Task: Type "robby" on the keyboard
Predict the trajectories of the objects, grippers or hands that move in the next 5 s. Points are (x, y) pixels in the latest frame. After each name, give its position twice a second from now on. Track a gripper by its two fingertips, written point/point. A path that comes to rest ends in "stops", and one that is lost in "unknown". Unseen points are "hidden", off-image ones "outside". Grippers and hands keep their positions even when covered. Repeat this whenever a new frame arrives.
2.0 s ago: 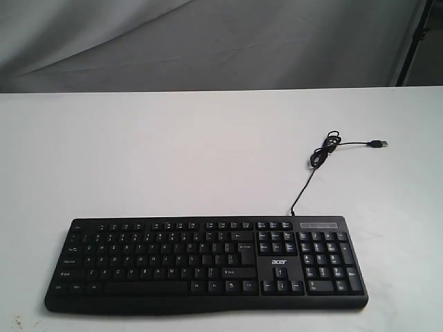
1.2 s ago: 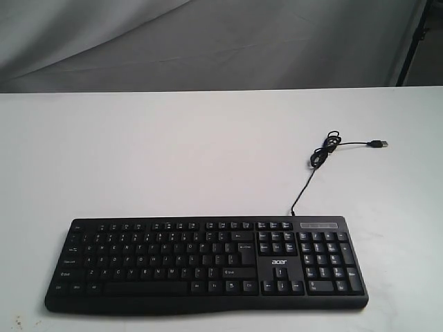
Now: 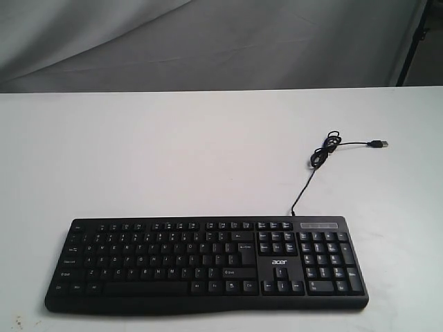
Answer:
robot's right gripper: outside outside (319, 45)/(319, 45) (188, 118)/(188, 118) (131, 184)/(131, 184) (137, 212)/(137, 212) (107, 212)/(107, 212) (106, 224)/(106, 224) (114, 238)/(114, 238) (116, 239)/(116, 239) (118, 244)/(118, 244)

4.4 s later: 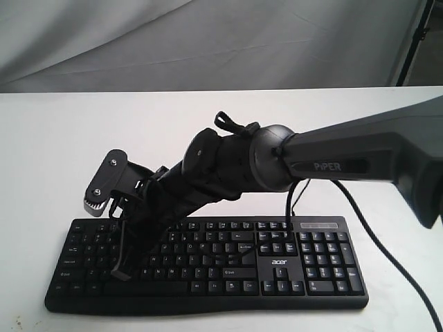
robot's right gripper: (115, 238)/(115, 238) (118, 244)/(118, 244) (120, 247)/(120, 247) (114, 235)/(114, 235) (136, 230)/(136, 230) (174, 235)/(174, 235) (178, 236)/(178, 236) (180, 235)/(180, 235) (180, 235)/(180, 235) (180, 235)/(180, 235) (184, 241)/(184, 241)

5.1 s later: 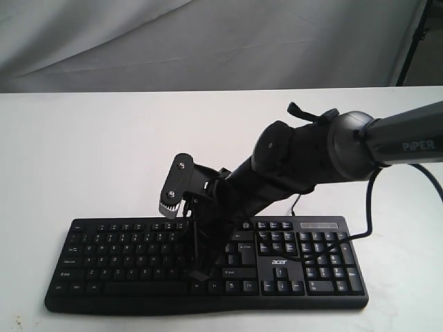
robot's right gripper: (184, 241)/(184, 241) (185, 245)/(185, 245) (182, 237)/(182, 237) (143, 260)/(143, 260) (140, 252)/(140, 252) (136, 270)/(136, 270) (137, 264)/(137, 264) (138, 266)/(138, 266) (138, 265)/(138, 265) stops

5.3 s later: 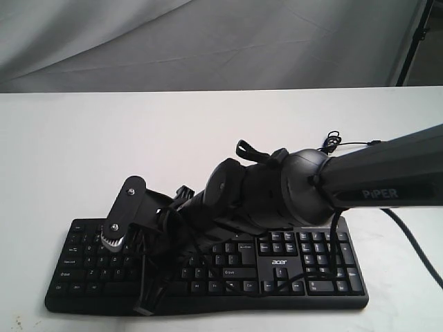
robot's right gripper: (137, 262)/(137, 262) (137, 263)/(137, 263) (135, 262)/(135, 262) (136, 267)/(136, 267) (135, 269)/(135, 269) (131, 263)/(131, 263) (133, 266)/(133, 266) (134, 268)/(134, 268) (131, 249)/(131, 249) (133, 242)/(133, 242) (145, 238)/(145, 238)

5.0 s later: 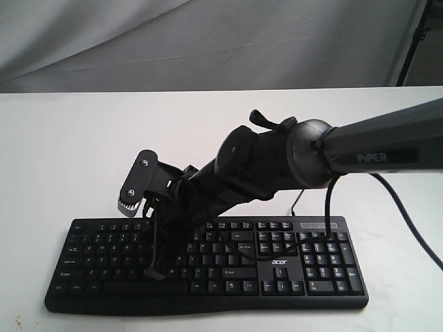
robot's right gripper: (145, 238)/(145, 238) (145, 247)/(145, 247) (131, 202)/(131, 202) (227, 106)/(227, 106) (369, 96)/(369, 96) outside outside outside outside outside outside

